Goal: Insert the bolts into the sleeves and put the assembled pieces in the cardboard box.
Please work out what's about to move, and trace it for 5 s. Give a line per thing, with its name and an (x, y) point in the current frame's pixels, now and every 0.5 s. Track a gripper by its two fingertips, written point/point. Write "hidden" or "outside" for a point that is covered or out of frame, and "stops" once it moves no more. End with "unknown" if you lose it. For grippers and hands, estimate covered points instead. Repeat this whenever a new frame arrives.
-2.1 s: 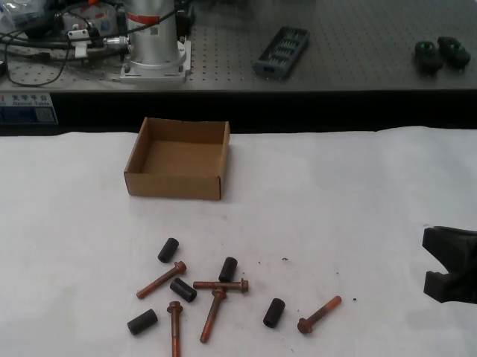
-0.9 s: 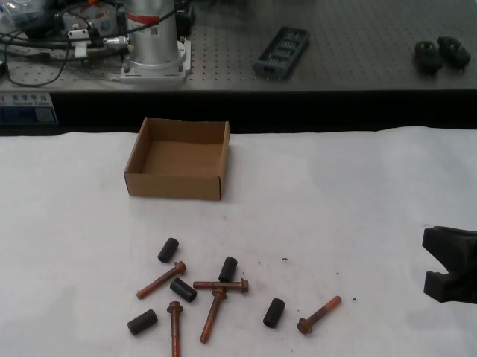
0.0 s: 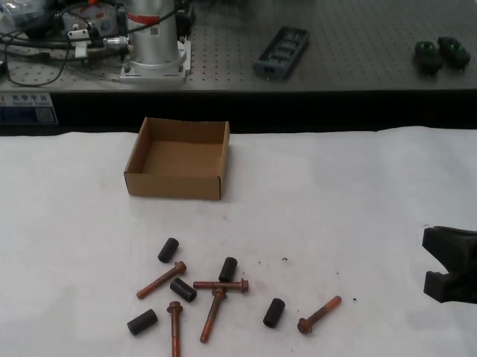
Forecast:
rusty bolt: (162, 280) (162, 280) (162, 280) (162, 280) (162, 280) (162, 280) (159, 277) (159, 279) (163, 284) (137, 264) (92, 229)
robot's left gripper: outside outside (93, 214)/(93, 214) (138, 259)/(150, 264) (138, 300)/(148, 308) (148, 278)/(162, 295) (151, 281)/(162, 296) (152, 289)/(161, 304) (154, 308)/(160, 316) (158, 310)/(162, 314) (148, 162)/(154, 164)
robot's right gripper: (436, 235)/(440, 234) (432, 205)/(436, 204) (450, 127)/(455, 125) (452, 178)/(456, 177) (452, 180)/(456, 179) (452, 181)/(456, 179) (452, 181)/(456, 179) (452, 181)/(456, 179) (452, 180)/(456, 179) (452, 180)/(456, 179) (424, 117)/(427, 117)

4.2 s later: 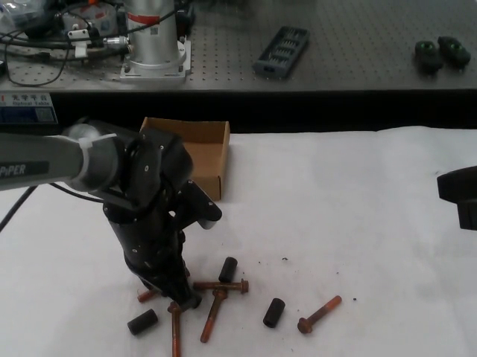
rusty bolt: (165, 286) (119, 250) (74, 215) (28, 180) (15, 172) (10, 168) (11, 166) (22, 166) (25, 164) (60, 160) (141, 150)
black sleeve: (228, 269) (228, 269) (228, 269) (228, 269) (228, 269) (228, 269) (228, 270) (230, 271) (240, 273) (257, 268) (271, 250)
robot's left gripper: (156, 311)/(159, 315) (169, 284)/(174, 287) (103, 157)/(110, 157) (31, 210)/(38, 208) (11, 201)/(18, 198) (12, 201)/(18, 198) (6, 196)/(13, 193) (23, 200)/(29, 198) (22, 197)/(28, 194) (42, 159)/(46, 156) (113, 120)/(116, 117)
robot's right gripper: (452, 180)/(456, 179) (445, 174)/(448, 173) (335, 159)/(338, 159) (188, 249)/(202, 245) (229, 238)/(241, 236) (219, 256)/(231, 257) (224, 266)/(236, 267) (223, 271)/(235, 273) (245, 284)/(253, 285) (271, 213)/(278, 211) (301, 138)/(305, 135)

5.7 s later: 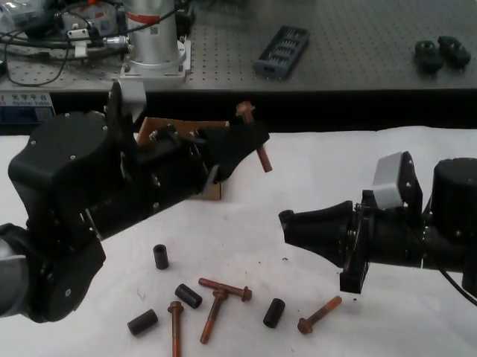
rusty bolt: (256, 136) (263, 164) (265, 166) (263, 165) (260, 163) (255, 169) (255, 173) (257, 173) (258, 168) (263, 178) (265, 181)
black sleeve: (289, 224) (283, 220) (261, 237) (259, 224) (260, 219) (261, 217) (261, 215) (260, 207) (261, 196) (265, 191) (265, 174)
robot's left gripper: (255, 165)/(259, 163) (263, 189)/(267, 189) (263, 190)/(267, 191) (262, 190)/(266, 190) (258, 188)/(262, 188) (251, 191)/(255, 192) (255, 195)/(259, 196) (254, 196)/(258, 196) (254, 191)/(258, 192) (246, 192)/(261, 194) (246, 164)/(264, 170)
robot's right gripper: (293, 232)/(296, 227) (282, 233)/(284, 228) (264, 246)/(266, 241) (262, 228)/(265, 223) (264, 226)/(267, 221) (265, 224)/(268, 220) (264, 219)/(267, 214) (263, 213)/(266, 208) (264, 200)/(266, 196) (264, 197)/(267, 193) (270, 192)/(272, 188)

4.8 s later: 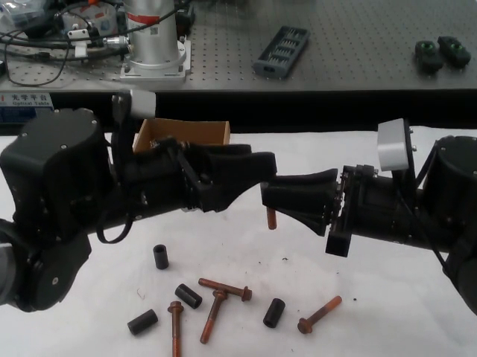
rusty bolt: (269, 195) (259, 159) (240, 162) (220, 165) (200, 167) (208, 167) hidden hidden (211, 167) stops
black sleeve: (269, 189) (258, 152) (238, 157) (219, 162) (199, 167) (206, 165) hidden hidden hidden hidden hidden
robot's left gripper: (247, 182)/(265, 186) (164, 165)/(189, 176) (25, 227)/(50, 230) outside/(20, 245) outside/(5, 266) outside/(7, 270) stops
robot's right gripper: (270, 193)/(273, 189) (257, 146)/(261, 144) (210, 118)/(214, 117) (192, 147)/(197, 147) (190, 146)/(206, 143) (195, 157)/(213, 154) (161, 206)/(179, 199) (157, 226)/(176, 217) (139, 256)/(158, 245) (144, 252)/(147, 251) (115, 274)/(118, 273)

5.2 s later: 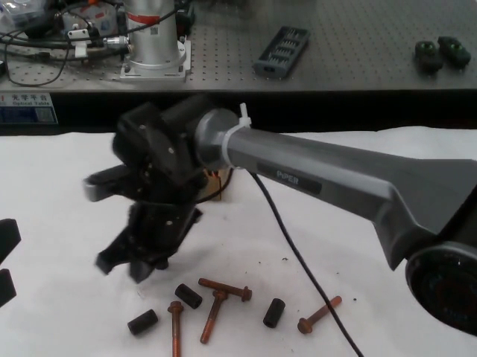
black sleeve: (161, 257) (200, 227) (240, 197) (256, 184) (256, 184) (256, 184) (256, 185) (255, 190) (258, 194) (261, 207) (260, 235)
robot's left gripper: outside/(7, 270) outside/(7, 270) outside/(7, 270) outside/(9, 270) outside/(10, 271) outside/(16, 272) stops
robot's right gripper: (129, 273)/(132, 272) (210, 231)/(213, 230) (181, 215)/(184, 214) (239, 172)/(241, 171) (245, 167)/(256, 158) (257, 170)/(267, 162) (259, 174)/(269, 167) (253, 187)/(263, 179) (261, 197)/(266, 193) (267, 209)/(272, 206) (255, 238)/(260, 235)

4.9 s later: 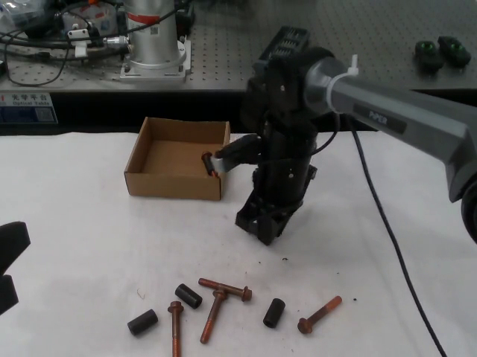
black sleeve: (263, 232) (250, 248) (250, 248) (250, 248) (250, 249) (249, 237) (255, 188) (294, 190) (313, 184) (313, 178) (312, 178)
robot's left gripper: outside/(16, 272) outside/(16, 272) outside/(16, 272) outside/(16, 272) outside/(16, 272) outside/(16, 272) (29, 281)/(52, 279) (103, 323)/(128, 321) outside (141, 343)/(164, 335) (145, 351)/(168, 344)
robot's right gripper: (261, 237)/(266, 234) (254, 246)/(264, 238) (246, 236)/(257, 225) (242, 242)/(249, 230) (249, 261)/(256, 248) (254, 254)/(258, 249) (253, 159)/(258, 154) (305, 186)/(313, 182) (313, 193)/(321, 188) (311, 188)/(319, 183) (311, 188)/(319, 183)

